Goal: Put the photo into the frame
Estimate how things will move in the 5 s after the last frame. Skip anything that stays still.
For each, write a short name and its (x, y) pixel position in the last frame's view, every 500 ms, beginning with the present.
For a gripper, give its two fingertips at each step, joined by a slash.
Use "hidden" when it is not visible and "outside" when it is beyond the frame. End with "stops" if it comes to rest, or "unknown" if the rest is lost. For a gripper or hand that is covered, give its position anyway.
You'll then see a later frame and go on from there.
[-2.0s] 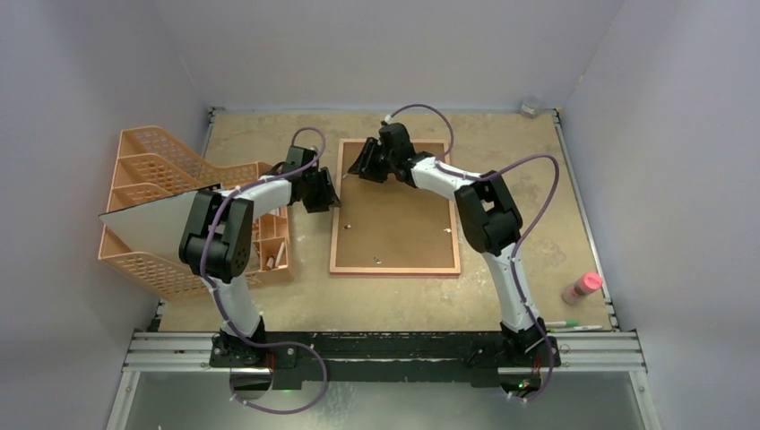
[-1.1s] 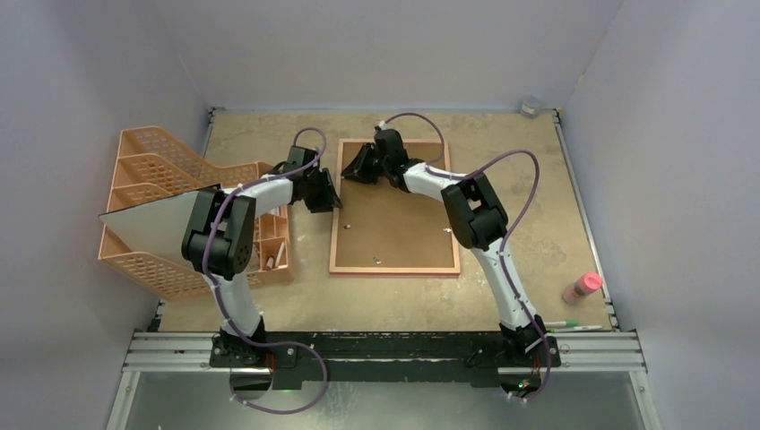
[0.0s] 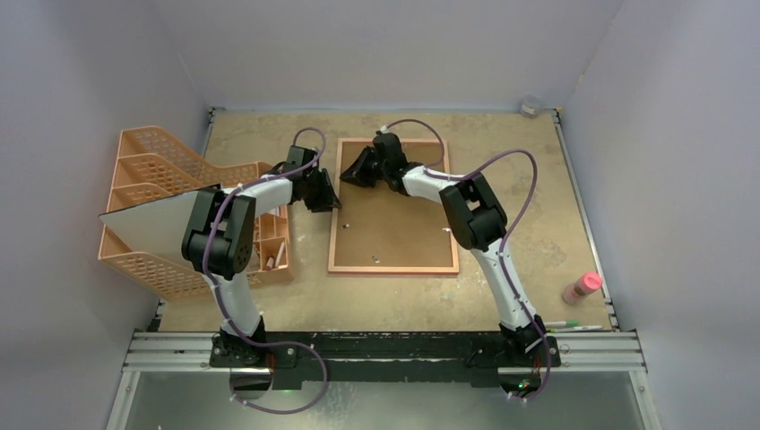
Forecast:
robot's right gripper: (341, 178)/(343, 179) (339, 173)/(343, 175) (351, 161)/(360, 163) (354, 166)/(369, 162) (339, 173)/(358, 166) (341, 174)/(355, 168) (339, 175)/(354, 168) (343, 175)/(352, 172) stops

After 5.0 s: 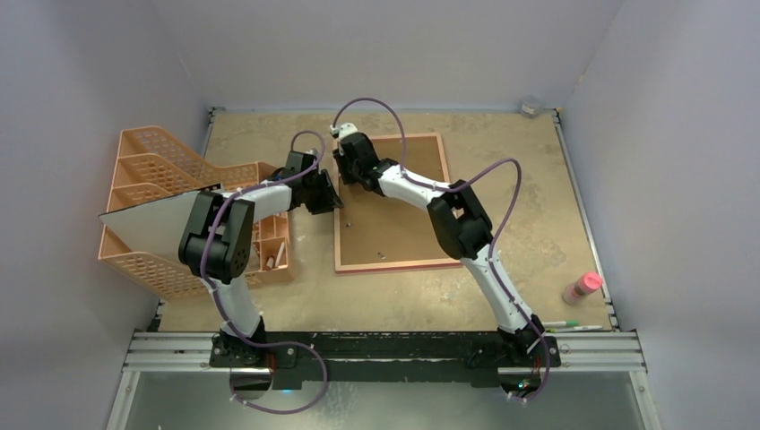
robot's right gripper: (342, 175)/(348, 173) (340, 176)/(347, 173) (338, 174)/(345, 171) (344, 169)/(358, 167) (360, 204)/(371, 205) (345, 231)/(353, 232) (344, 225)/(350, 226) (340, 220)/(346, 219) (337, 222)/(341, 221) stops

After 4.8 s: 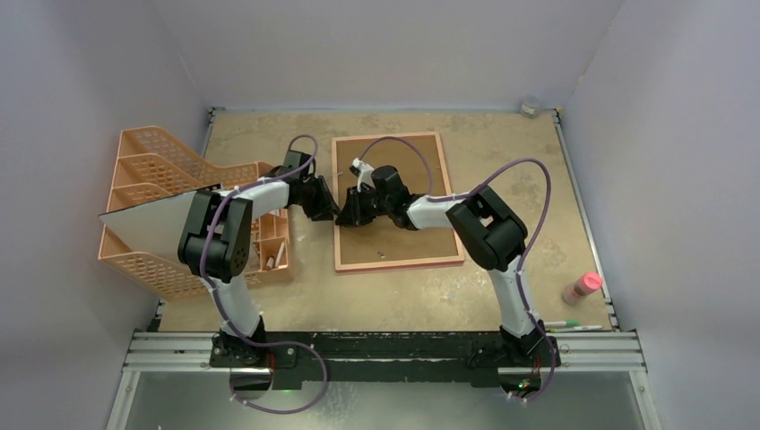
robot's right gripper: (336, 225)/(339, 224) (347, 222)/(357, 221) (398, 205)/(416, 211) (407, 211)/(425, 233) (396, 240)/(410, 266) (396, 251)/(408, 277) (396, 253)/(407, 277) (395, 255)/(403, 271) (396, 264)/(399, 270) (403, 232)/(418, 256) (473, 197)/(493, 215)

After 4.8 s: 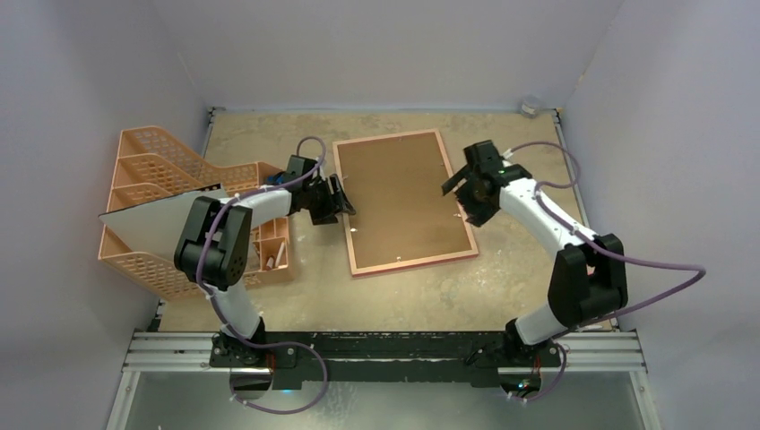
pink picture frame with photo: (403, 201) (403, 201) (400, 203) (399, 211) (404, 221) (404, 224) (401, 233) (408, 237) (411, 234) (412, 233) (414, 226)
robot's left gripper: (338, 219)/(354, 211) (332, 212)/(353, 202) (337, 198)/(356, 189) (349, 182)/(366, 177) (360, 186)/(379, 182) (356, 192)/(368, 191) (346, 214)/(352, 213) (343, 236)/(349, 232) (308, 209)/(315, 204) (305, 221)/(311, 216) (308, 231)/(319, 223)
robot's right gripper: (447, 195)/(468, 218) (482, 219)/(499, 228) (464, 232)/(480, 238) (441, 254)/(456, 257) (435, 261)/(452, 266) (445, 252)/(465, 261) (439, 222)/(458, 230) (383, 214)/(403, 217) (342, 232)/(363, 229) (347, 233)/(358, 230) (352, 230)/(352, 230)

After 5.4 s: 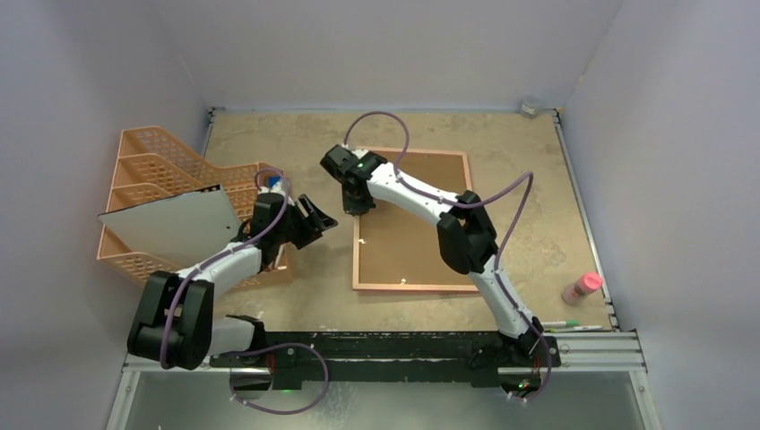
pink picture frame with photo: (416, 220) (413, 207) (410, 200) (392, 179) (355, 150) (352, 144) (360, 145) (384, 149) (401, 161) (412, 180) (414, 197)
robot's left gripper: (322, 233)/(336, 222) (353, 230)/(362, 223) (360, 225)/(363, 221) (341, 173)/(347, 171) (317, 134)/(325, 134) (334, 133)/(343, 135) (339, 134)/(352, 137) (354, 132)/(379, 147) (363, 130)/(388, 140) (345, 174)/(370, 171) (335, 200)/(359, 194)
robot's right gripper: (358, 212)/(358, 212) (355, 194)/(355, 194) (354, 184)/(366, 185) (396, 123)/(422, 132) (378, 131)/(404, 143) (355, 108)/(380, 125) (354, 97)/(379, 116) (375, 107)/(397, 124) (427, 132)/(433, 137) (459, 171)/(463, 175) (458, 192)/(466, 201)

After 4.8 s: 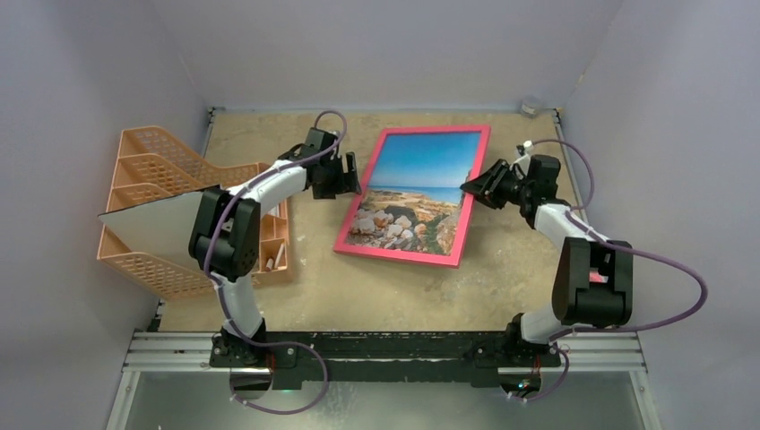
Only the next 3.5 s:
robot's left gripper: (336, 196)/(360, 191) (339, 198)/(362, 193) (349, 195)/(366, 191) (353, 211)/(365, 207) (328, 219)/(347, 214) (311, 176)/(336, 169) (257, 167)/(289, 157) (219, 198)/(257, 188)
robot's right gripper: (460, 186)/(466, 192) (464, 196)/(479, 211) (472, 196)/(489, 212) (460, 186)/(472, 197) (463, 175)/(479, 189) (503, 158)/(525, 178) (557, 173)/(586, 203) (600, 212)/(630, 248)

